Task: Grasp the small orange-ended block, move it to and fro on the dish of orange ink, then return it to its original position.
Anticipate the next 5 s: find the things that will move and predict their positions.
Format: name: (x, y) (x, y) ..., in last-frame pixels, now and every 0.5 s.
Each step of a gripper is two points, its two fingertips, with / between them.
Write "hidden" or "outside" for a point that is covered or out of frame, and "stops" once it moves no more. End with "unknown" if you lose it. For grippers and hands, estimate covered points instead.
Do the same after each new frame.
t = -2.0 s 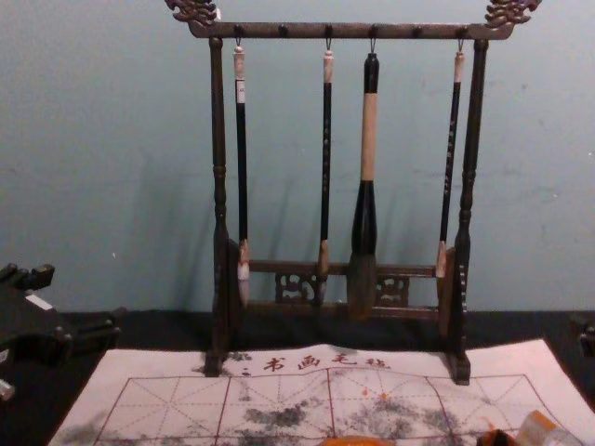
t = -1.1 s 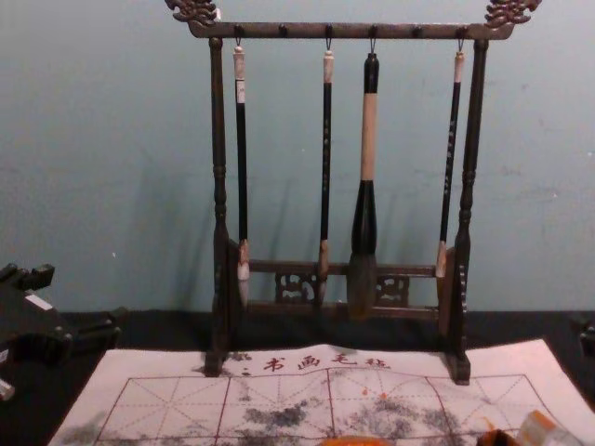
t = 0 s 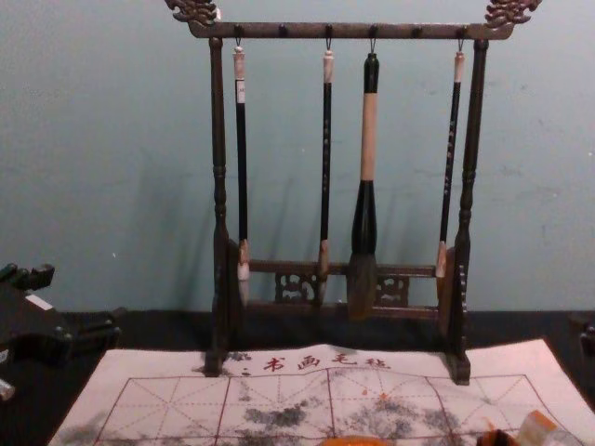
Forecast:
robot's right gripper: (579, 320)/outside (575, 315)/outside (545, 304)/outside (517, 382)/(578, 342) (508, 433)/(566, 393) (504, 443)/(561, 403) (501, 441)/(558, 403) (503, 439)/(556, 403) (515, 429)/(544, 410) (533, 423)/(538, 419) (533, 423)/(539, 419)

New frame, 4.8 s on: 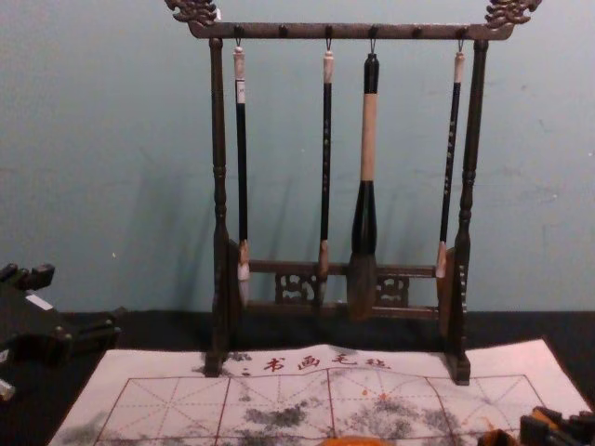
orange-ended ink block: (528, 434) (525, 424) (522, 385) (483, 354) (424, 373) (374, 410) (352, 429) (343, 432) (361, 428) (390, 434) (380, 437)
robot's right gripper: (533, 423)/(538, 419) (531, 405)/(536, 402) (532, 362)/(537, 359) (498, 315)/(503, 311) (409, 349)/(414, 344) (371, 384)/(376, 379) (345, 409)/(350, 402) (334, 408)/(339, 401) (357, 400)/(361, 394) (387, 408)/(392, 402) (377, 426)/(381, 419)

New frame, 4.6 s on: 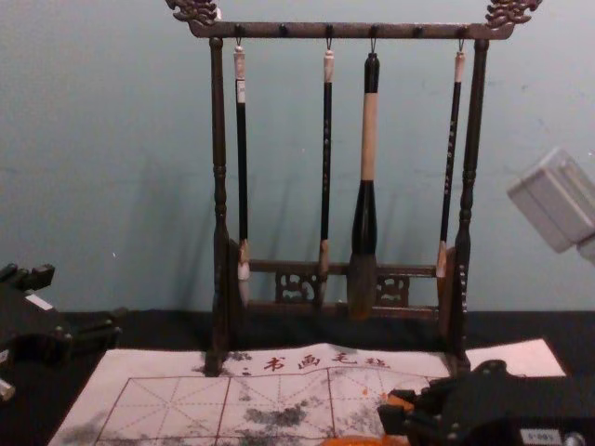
orange-ended ink block: (395, 436) (377, 437) (358, 438) (358, 435) (388, 425) (398, 443) (363, 444) (365, 436) (379, 433) (379, 443) (359, 443)
robot's right gripper: (390, 412)/(395, 406) (370, 428)/(374, 421) (341, 423)/(346, 416) (348, 405)/(352, 399) (382, 399)/(386, 393) (392, 423)/(396, 416) (356, 431)/(361, 424) (350, 414)/(354, 407) (376, 405)/(380, 398) (371, 427)/(375, 420) (347, 424)/(351, 417)

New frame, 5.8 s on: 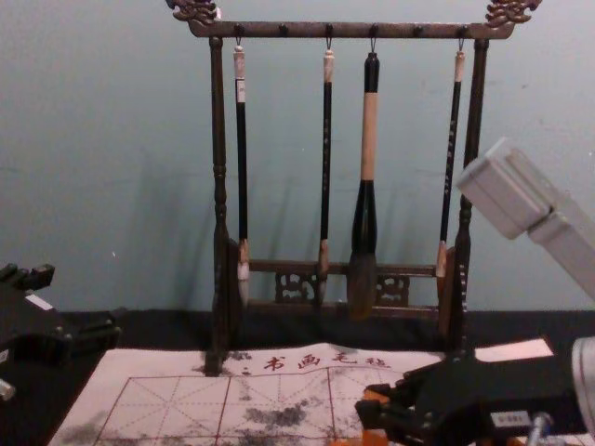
orange-ended ink block: (375, 432) (388, 433) (384, 418) (451, 372) (509, 377) (522, 409) (520, 426) (516, 436) (515, 439) (514, 434) (522, 433)
robot's right gripper: (367, 407)/(372, 400) (380, 407)/(384, 401) (378, 392)/(382, 385) (450, 339)/(454, 334) (507, 346)/(512, 340) (522, 381)/(526, 375) (514, 400)/(519, 394) (511, 413)/(516, 407) (509, 415)/(514, 410) (505, 418)/(515, 406) (490, 430)/(521, 394)

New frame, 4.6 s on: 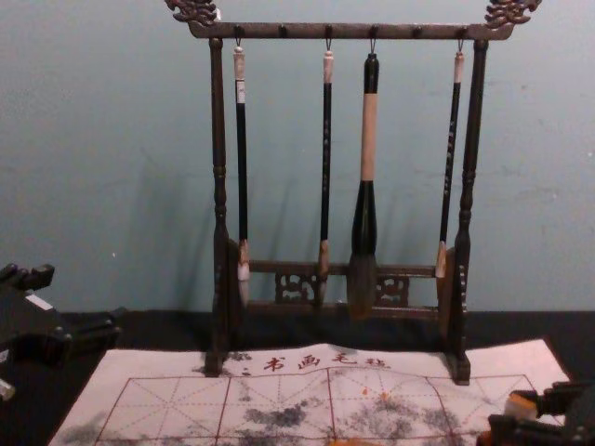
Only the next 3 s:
orange-ended ink block: (513, 432) (524, 433) stops
robot's right gripper: (501, 421)/(515, 404) (487, 434)/(524, 391) (482, 399)/(533, 348) (556, 294)/outside (575, 379)/outside (574, 376)/outside (573, 374)/outside

